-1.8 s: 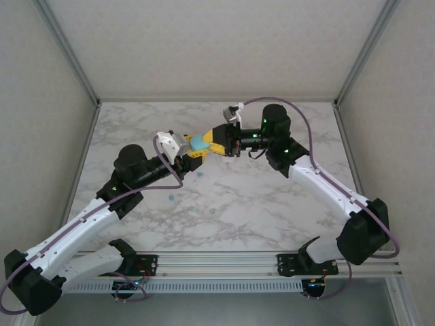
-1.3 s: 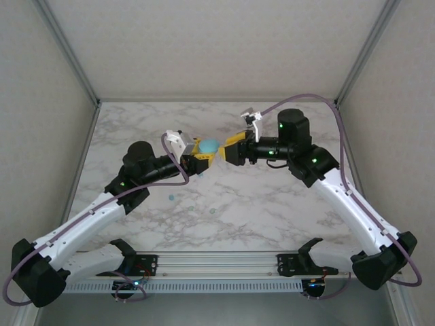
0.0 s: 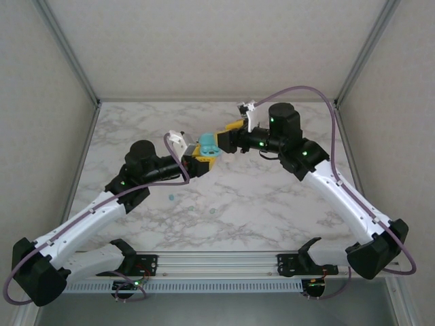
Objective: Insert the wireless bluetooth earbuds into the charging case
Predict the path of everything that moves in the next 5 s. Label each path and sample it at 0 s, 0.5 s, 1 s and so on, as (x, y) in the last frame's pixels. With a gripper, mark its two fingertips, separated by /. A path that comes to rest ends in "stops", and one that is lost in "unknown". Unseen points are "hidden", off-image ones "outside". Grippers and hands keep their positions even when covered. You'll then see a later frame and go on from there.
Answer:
blue charging case: (209, 146) (196, 146) (176, 148) (175, 151) (177, 151) (178, 151) (181, 150) (184, 150) stops
blue earbud: hidden hidden (200, 175) (200, 175) hidden hidden hidden (257, 199) (254, 201) stops
robot's left gripper: (210, 149)/(214, 157) (201, 146)/(207, 153) (177, 149)/(184, 157) (174, 153)/(181, 161) (176, 153)/(182, 160) (177, 153)/(184, 160) (181, 152)/(187, 160) (185, 151)/(191, 159) stops
robot's right gripper: (214, 136)/(225, 129) (217, 129)/(229, 123) (207, 156)/(215, 156) (196, 170)/(204, 167) (194, 177)/(202, 173) (198, 176)/(203, 174) (230, 184)/(235, 183) (254, 201)/(260, 200) (246, 197)/(254, 197) (245, 195)/(253, 196) (243, 202)/(250, 200)

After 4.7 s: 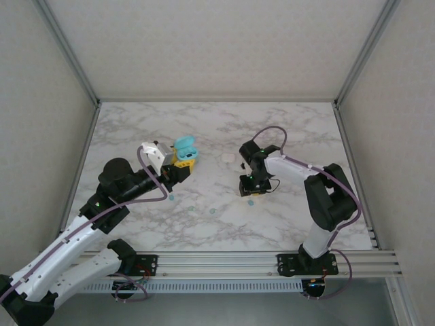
blue charging case: (186, 149) (186, 149) (186, 149) (185, 148) (185, 147) (192, 147) (199, 146) (205, 147) stops
blue earbud: (251, 202) (251, 202) (251, 202) (247, 190) (241, 178) (232, 167) (223, 155) (213, 151) stops
robot's left gripper: (186, 151)/(192, 158) (186, 150)/(192, 158) (186, 150)/(192, 158) (186, 150)/(192, 158) (183, 149)/(190, 156) (183, 146)/(189, 153) (199, 151)/(204, 158) (204, 149)/(208, 157) stops
robot's right gripper: (244, 196)/(251, 195) (245, 202)/(251, 200) (247, 204)/(252, 202) (248, 203)/(251, 202) (235, 173)/(237, 174) (224, 156)/(225, 158) (222, 146)/(223, 148) (211, 147)/(212, 148) stops

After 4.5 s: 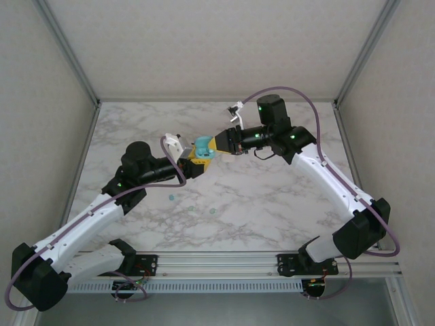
blue charging case: (205, 148) (204, 148) (204, 147) (204, 147) (203, 146) (203, 147) (203, 147) (203, 147) (189, 144) (162, 148) (158, 149)
blue earbud: (211, 151) (211, 151) (211, 151) (211, 150) (210, 151) (209, 151) (208, 151) (208, 152) (195, 147) (168, 150) (164, 152)
robot's left gripper: (205, 151)/(209, 159) (205, 150)/(209, 158) (204, 150)/(209, 157) (204, 149)/(208, 157) (204, 149)/(208, 157) (204, 149)/(208, 157) (204, 150)/(208, 158) (204, 150)/(208, 158) (190, 144)/(196, 151) (160, 150)/(168, 158) (158, 151)/(165, 159)
robot's right gripper: (209, 148)/(211, 149) (209, 146)/(213, 148) (210, 144)/(215, 146) (213, 144)/(217, 146) (212, 148)/(215, 149) (211, 147)/(214, 148) (210, 146)/(213, 147) (208, 147)/(212, 148) (224, 138)/(230, 138) (190, 180)/(197, 179) (163, 192)/(170, 188)

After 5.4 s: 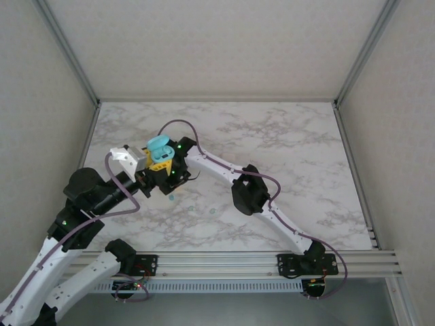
blue charging case: (160, 149) (162, 149) (161, 148) (160, 148) (162, 148) (163, 147) (164, 147) (169, 145) (173, 142) (177, 141) (177, 141)
blue earbud: (167, 152) (168, 151) (168, 151) (167, 151) (169, 150) (170, 150) (171, 149) (175, 148) (179, 146) (183, 144) (184, 144)
blue earbud: (171, 198) (171, 198) hidden hidden hidden hidden hidden hidden hidden (246, 203) (244, 205)
robot's left gripper: (161, 151)/(168, 158) (161, 151)/(169, 158) (161, 151)/(169, 158) (161, 150)/(169, 157) (162, 149)/(169, 157) (164, 149)/(171, 156) (165, 149)/(172, 156) (168, 148)/(176, 155) (175, 144)/(182, 151) stops
robot's right gripper: (165, 193)/(173, 189) (167, 196)/(175, 190) (167, 196)/(175, 191) (168, 203)/(175, 199) (169, 206)/(176, 201) (167, 202)/(174, 198) (170, 201)/(174, 197) (214, 185)/(219, 183) (245, 201)/(251, 201) (239, 201)/(246, 200) (241, 203)/(248, 202)

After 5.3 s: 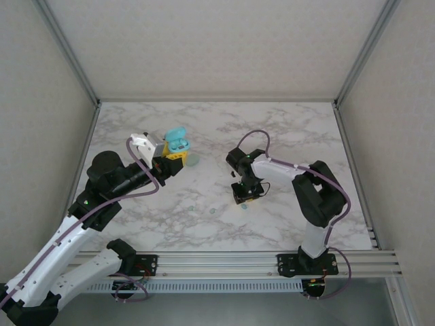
blue charging case: (177, 141) (177, 141) (177, 141) (177, 141) (181, 140) (188, 138) (193, 138) (196, 138) (191, 138) (180, 140) (176, 142)
blue earbud: (184, 144) (184, 144) (184, 144) (184, 144) (187, 143) (194, 142) (198, 141) (202, 140) (198, 140) (186, 142) (183, 144)
blue earbud: (244, 206) (244, 206) (244, 206) (244, 206) hidden hidden hidden hidden (231, 182) stops
robot's left gripper: (177, 144)/(184, 150) (177, 144)/(184, 150) (177, 144)/(184, 151) (177, 144)/(184, 151) (177, 144)/(184, 151) (182, 142)/(189, 149) (199, 142)/(205, 149) (205, 143)/(211, 150) (190, 141)/(197, 147) (176, 143)/(184, 149) (175, 145)/(183, 151)
robot's right gripper: (240, 203)/(246, 202) (238, 207)/(245, 204) (237, 209)/(243, 206) (240, 208)/(245, 206) (242, 207)/(245, 205) (236, 175)/(240, 175) (222, 145)/(225, 146) (213, 142)/(216, 143) (244, 167)/(250, 167) (231, 176)/(238, 176) (226, 180)/(234, 181)

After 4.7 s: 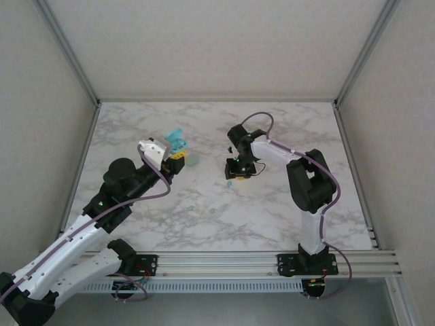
blue charging case: (176, 141) (177, 143) (176, 143) (176, 143) (179, 143) (191, 145) (202, 145) stops
blue earbud: (183, 143) (184, 145) (183, 145) (183, 145) (186, 145) (197, 148) (208, 150) (209, 149) (209, 149) hidden (209, 148)
blue earbud: (229, 183) (230, 183) (230, 183) (230, 183) (230, 183) hidden hidden hidden hidden hidden (201, 150)
robot's left gripper: (175, 144)/(183, 150) (175, 145)/(183, 151) (175, 145)/(183, 151) (175, 146)/(183, 151) (176, 146)/(184, 152) (192, 149)/(199, 155) (204, 148)/(209, 155) stops
robot's right gripper: (229, 179)/(237, 179) (225, 181)/(233, 181) (226, 183)/(232, 182) (226, 184)/(232, 184) (227, 178)/(230, 178) (219, 146)/(221, 146) (203, 148)/(206, 148) (200, 146)/(202, 146) (197, 147)/(200, 147) (198, 146)/(202, 146) (198, 145)/(204, 145)

